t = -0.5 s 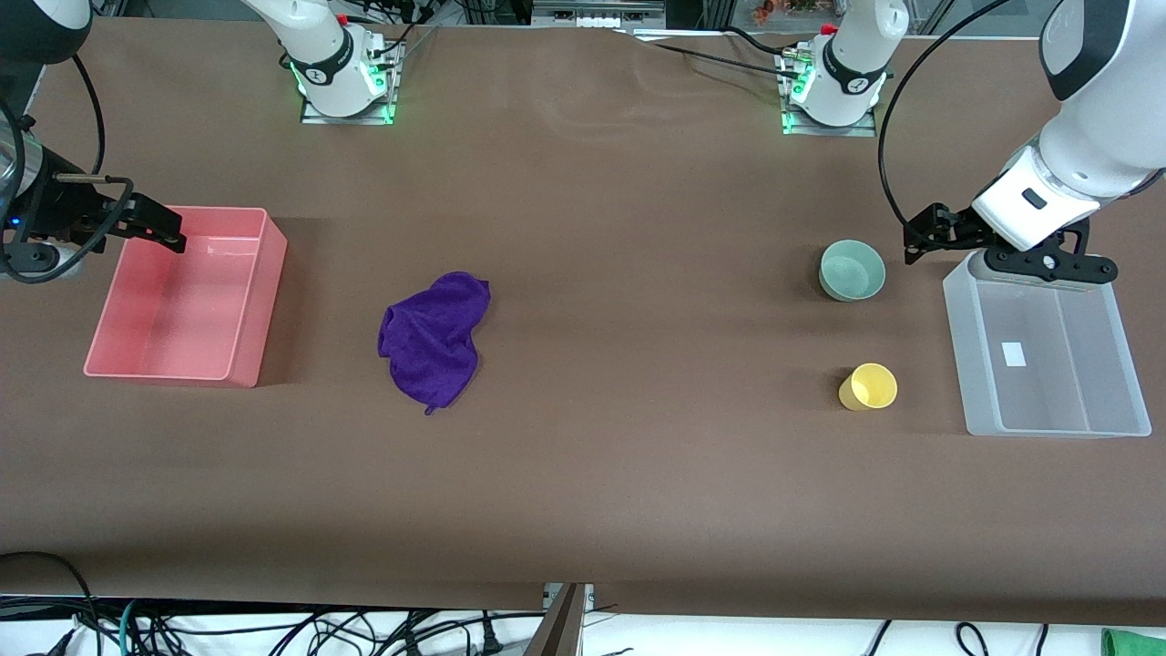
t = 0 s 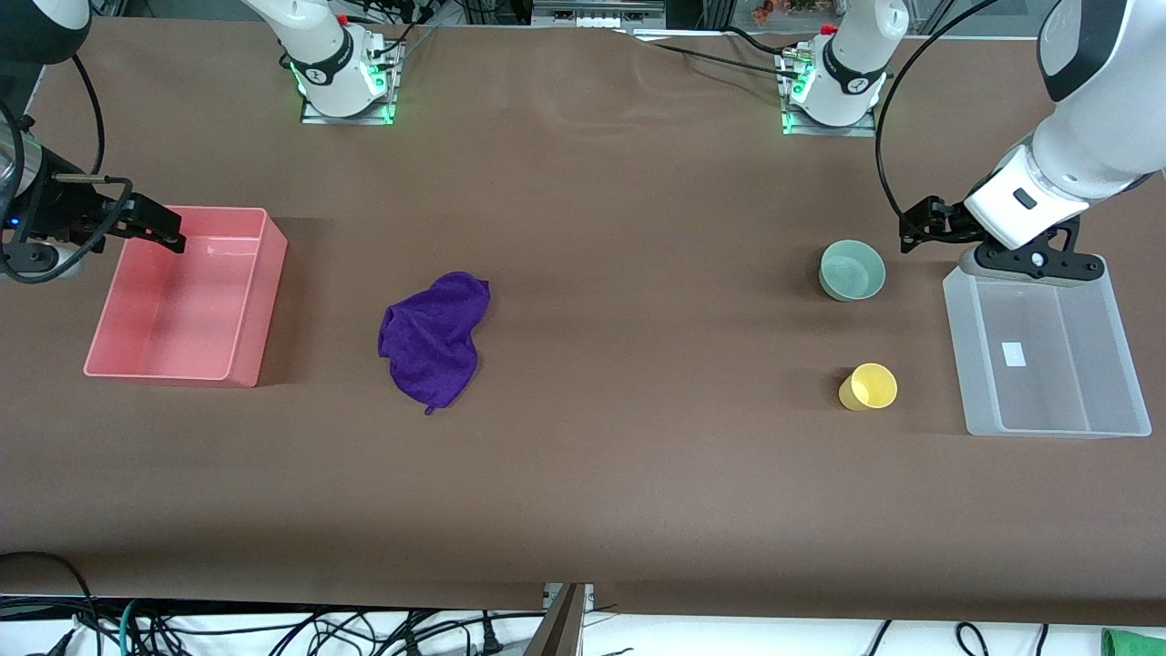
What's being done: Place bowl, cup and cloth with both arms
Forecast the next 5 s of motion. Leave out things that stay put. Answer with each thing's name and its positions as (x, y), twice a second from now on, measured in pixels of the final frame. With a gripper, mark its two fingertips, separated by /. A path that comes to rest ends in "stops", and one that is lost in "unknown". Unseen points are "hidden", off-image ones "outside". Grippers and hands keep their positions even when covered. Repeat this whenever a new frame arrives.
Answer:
green bowl: (851, 270) (851, 270) (851, 270) (850, 270) (847, 271) (913, 281) (988, 291) (1054, 303) (1020, 332) stops
purple cloth: (434, 337) (434, 337) (434, 337) (434, 337) (434, 337) (414, 336) (392, 335) (356, 329) (194, 282) (185, 272) (206, 284)
robot's left gripper: (906, 246)/(973, 255) (891, 223)/(953, 234) (886, 256)/(924, 295) (854, 279)/(877, 315) (856, 299)/(858, 303) (881, 299)/(881, 301) (1004, 318)/(1004, 319) (1066, 340)/(1067, 342) (1029, 358)/(1032, 370) (1049, 327)/(1072, 377) (940, 341)/(983, 375)
robot's right gripper: (106, 246)/(179, 246) (105, 246)/(178, 246) (111, 248)/(183, 247) (241, 310)/(304, 303) (353, 337)/(404, 334) (381, 335)/(424, 331) (405, 335)/(413, 334) (340, 303)/(342, 302) (149, 257)/(152, 256) (144, 252)/(149, 251) (123, 261)/(170, 253)

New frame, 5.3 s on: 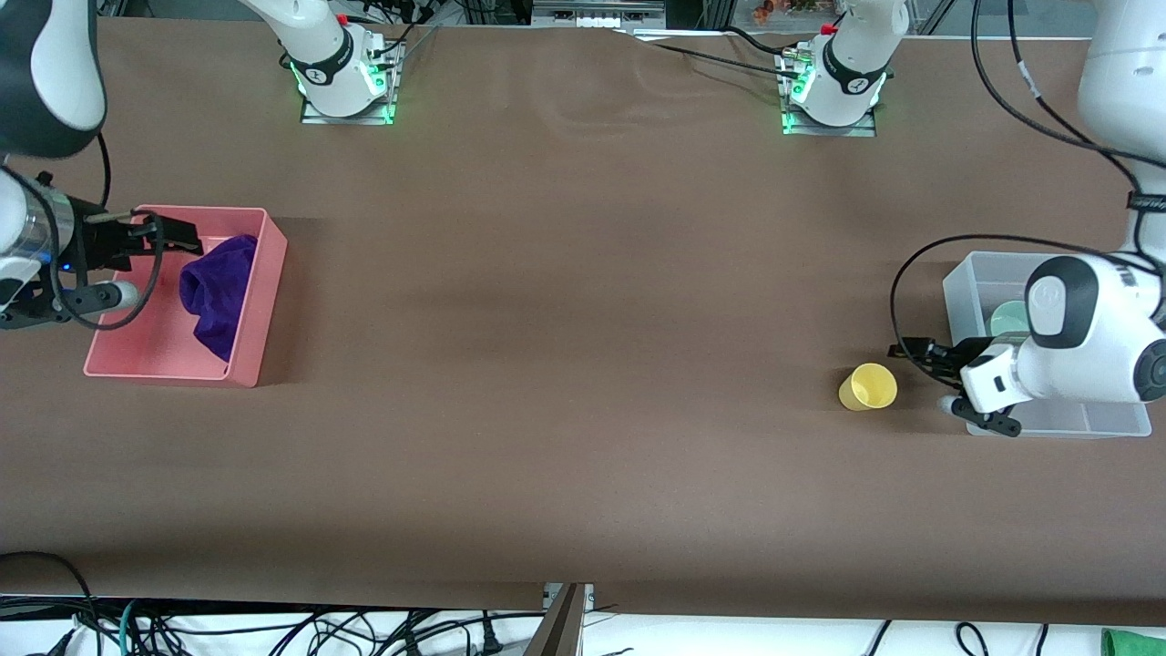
yellow cup: (867, 386) (861, 382) (856, 378) (856, 374) (879, 368) (989, 345) (1037, 327) (1028, 333) hidden hidden (1027, 337)
robot's left gripper: (892, 352)/(931, 368) (871, 375)/(887, 375) (873, 380)/(889, 380) (862, 377)/(878, 377) (873, 374)/(875, 374) (1023, 352)/(1025, 353) (1061, 335)/(1072, 341) (1042, 329)/(1088, 357) (987, 341)/(1040, 374) (892, 316)/(956, 344) (912, 261)/(983, 269)
robot's right gripper: (132, 263)/(198, 248) (73, 261)/(151, 246) (88, 247)/(163, 242) (93, 249)/(169, 245) (95, 250)/(170, 245) stops

